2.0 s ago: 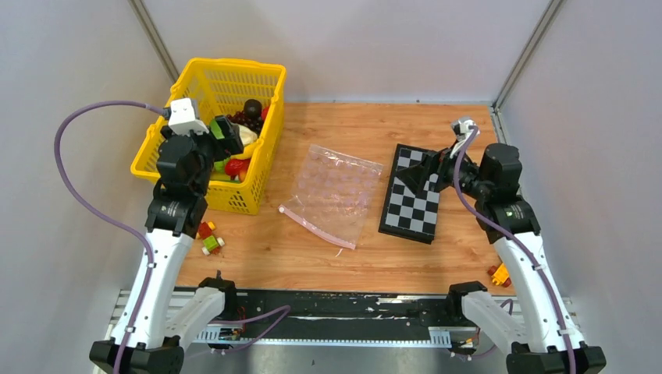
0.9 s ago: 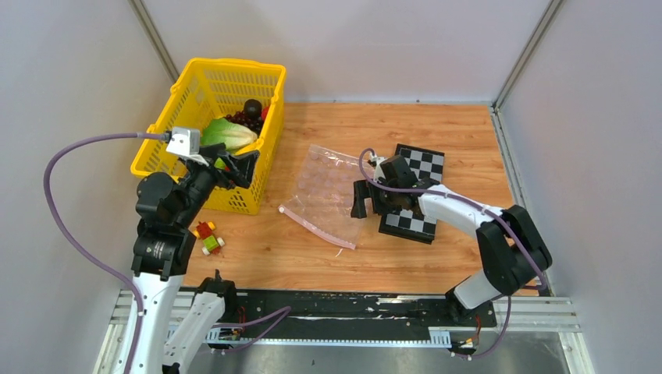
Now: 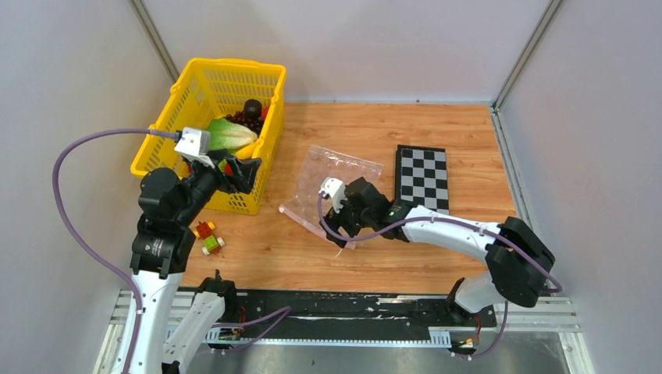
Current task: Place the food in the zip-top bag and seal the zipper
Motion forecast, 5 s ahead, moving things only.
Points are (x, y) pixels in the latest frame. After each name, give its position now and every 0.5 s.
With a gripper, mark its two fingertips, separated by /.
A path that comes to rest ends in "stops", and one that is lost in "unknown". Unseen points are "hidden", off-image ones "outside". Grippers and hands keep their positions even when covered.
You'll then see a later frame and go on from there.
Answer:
clear zip-top bag: (331, 195) (331, 195) (331, 195) (332, 189) (332, 186) (332, 183) (332, 178) (332, 172) (331, 167) stops
robot's left gripper: (229, 150)/(259, 158) (224, 151)/(255, 158) (223, 151)/(255, 158) (224, 151)/(256, 158) (235, 157)/(264, 166) (234, 157)/(264, 167) (233, 159)/(263, 169) (233, 159)/(262, 169) (233, 161)/(263, 172) (251, 176)/(275, 190) (260, 187)/(282, 203)
robot's right gripper: (327, 237)/(341, 216) (323, 240)/(333, 217) (326, 241)/(334, 221) (329, 224)/(330, 222) (325, 229)/(335, 214) (333, 223)/(338, 214) (333, 223)/(342, 205) (341, 207)/(343, 204) (342, 200)/(342, 199) (343, 202)/(356, 182) (343, 199)/(352, 182)

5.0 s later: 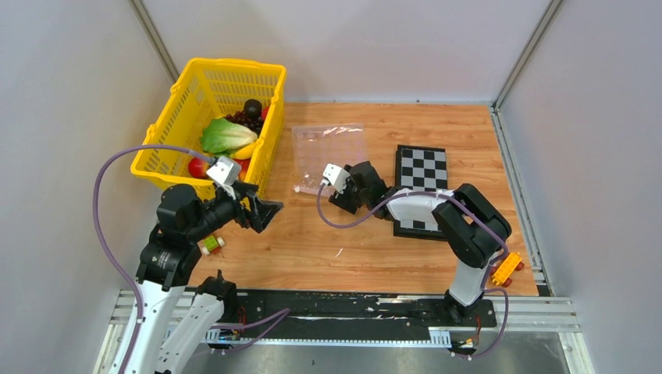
clear zip-top bag: (329, 163) (328, 154) (322, 163) (341, 178) (357, 183) (358, 191) (355, 193) (345, 195) (342, 196) (349, 191) (353, 186)
robot's left gripper: (260, 187)/(282, 203) (262, 189)/(284, 205) (303, 205)/(323, 223) (326, 202)/(350, 212) (328, 196)/(353, 203) (334, 202)/(343, 205) (342, 207)/(342, 207) (345, 207)/(345, 207) (342, 204)/(342, 204) (339, 203)/(339, 203) (322, 197)/(322, 197)
robot's right gripper: (343, 199)/(352, 181) (347, 185)/(348, 184) (357, 187)/(357, 187) (362, 205)/(362, 205) (356, 211)/(356, 211) (354, 213)/(354, 213) (356, 210)/(358, 209) (348, 199)/(357, 196) (347, 202)/(360, 198) (352, 198)/(353, 198) (364, 196)/(365, 196)

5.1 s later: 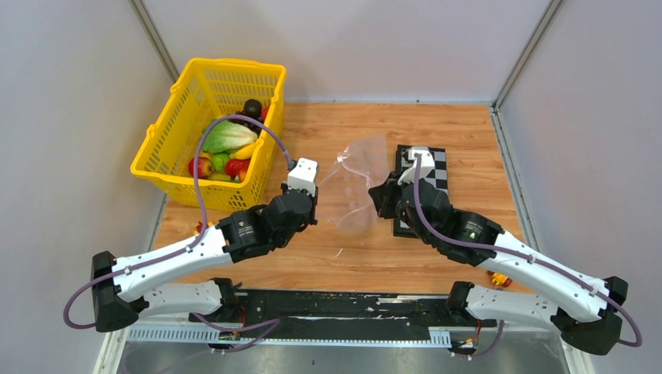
clear zip-top bag: (355, 185) (356, 191) (357, 197) (360, 200) (369, 193) (372, 193) (367, 197) (362, 201) stops
green lettuce head: (230, 135) (230, 135) (230, 135) (234, 137) (260, 145) (288, 148) stops
yellow plastic basket of produce: (213, 134) (213, 134) (213, 134) (218, 136) (248, 145) (274, 147) stops
robot's left gripper: (314, 195)/(314, 195) (306, 190)/(326, 198) (254, 141)/(288, 148) (260, 161)/(288, 168) (297, 184)/(318, 197) (264, 140)/(293, 152) (264, 145)/(290, 147) (263, 144)/(288, 144) (256, 139)/(282, 137) (257, 147)/(281, 144) (278, 152)/(283, 152)
robot's right gripper: (371, 190)/(372, 190) (369, 195)/(370, 195) (360, 192)/(361, 192) (356, 197)/(357, 197) (374, 189)/(375, 189) (373, 190)/(374, 190) (367, 194)/(368, 194) (362, 198)/(363, 198) stops

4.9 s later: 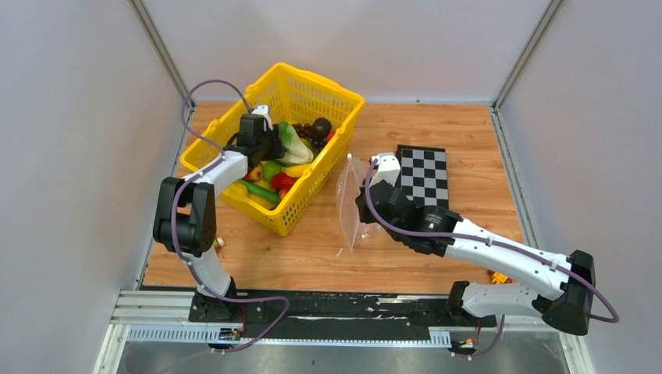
green lettuce head: (291, 145) (286, 143) (269, 136) (293, 149) (312, 163) (317, 168) (316, 170) (318, 171) (321, 173) stops
robot's left gripper: (273, 151)/(284, 150) (277, 143)/(277, 143) (261, 128)/(261, 128) (287, 144)/(287, 144) (311, 165)/(311, 165) (303, 159)/(303, 159) (309, 168)/(309, 168) (314, 173)/(314, 173) (314, 176)/(314, 176) stops
robot's right gripper: (358, 200)/(358, 199) (360, 198)/(361, 198) (363, 198)/(364, 198) (357, 194)/(358, 194) (352, 194)/(353, 194) (347, 199)/(348, 199) stops

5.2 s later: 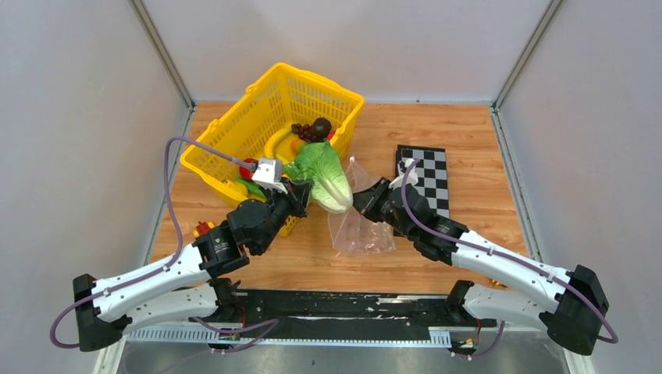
clear zip-top bag: (360, 210) (360, 212) (359, 213) (359, 214) (361, 216) (365, 218) (368, 220) (372, 219) (382, 217) (396, 216) (400, 216)
green lettuce head: (322, 177) (321, 178) (321, 181) (321, 182) (324, 183) (334, 197) (344, 211) (352, 213) (371, 212) (401, 213) (410, 214)
robot's left gripper: (312, 180)/(312, 180) (307, 183)/(307, 183) (306, 185)/(306, 185) (303, 186)/(303, 186) (312, 190)/(312, 190) (329, 200)/(329, 200) (333, 210)/(342, 213) (317, 211)/(336, 218) (318, 219)/(338, 229) (352, 223)/(371, 232) (376, 215)/(391, 221)
robot's right gripper: (348, 197)/(348, 197) (350, 195)/(351, 196) (349, 197)/(349, 198) (349, 199)/(350, 199) (355, 196)/(356, 196) (355, 200)/(355, 201) (356, 198)/(356, 199) (360, 210)/(361, 210) (411, 198)/(411, 198) (432, 220)/(433, 221) (429, 221)/(430, 221)

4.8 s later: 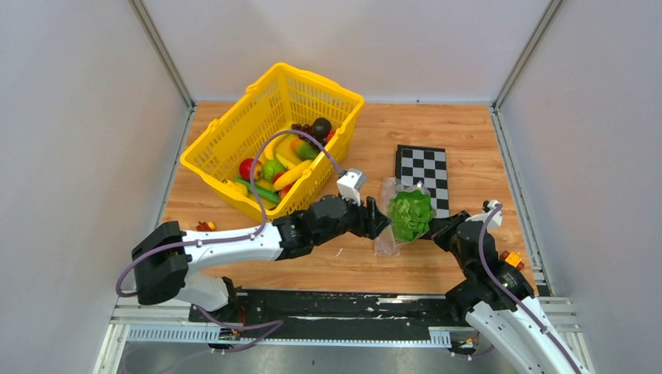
clear zip-top bag: (400, 216) (399, 216) (399, 216) (399, 214) (398, 208) (402, 213) (405, 212) (407, 212) (405, 212) (404, 212) (374, 199)
green lettuce head: (411, 214) (408, 214) (407, 213) (404, 212) (400, 204) (392, 218) (400, 215) (405, 213) (402, 214) (401, 214) (393, 207)
robot's left gripper: (374, 213)/(391, 220) (374, 219)/(384, 223) (374, 215)/(386, 218) (380, 215)/(380, 215) (371, 198)/(371, 198) (365, 191)/(366, 191) (351, 214)/(363, 217) (373, 215)/(385, 217) (379, 215)/(383, 216) (383, 218)/(383, 218) (374, 199)/(374, 199)
robot's right gripper: (430, 221)/(430, 221) (427, 220)/(428, 220) (425, 219)/(425, 219) (423, 218)/(424, 218) (423, 201)/(424, 202) (409, 197)/(410, 197) (425, 203)/(426, 203) (425, 204)/(426, 204) (419, 204)/(419, 204) (417, 204)/(417, 204) (415, 193)/(415, 193)

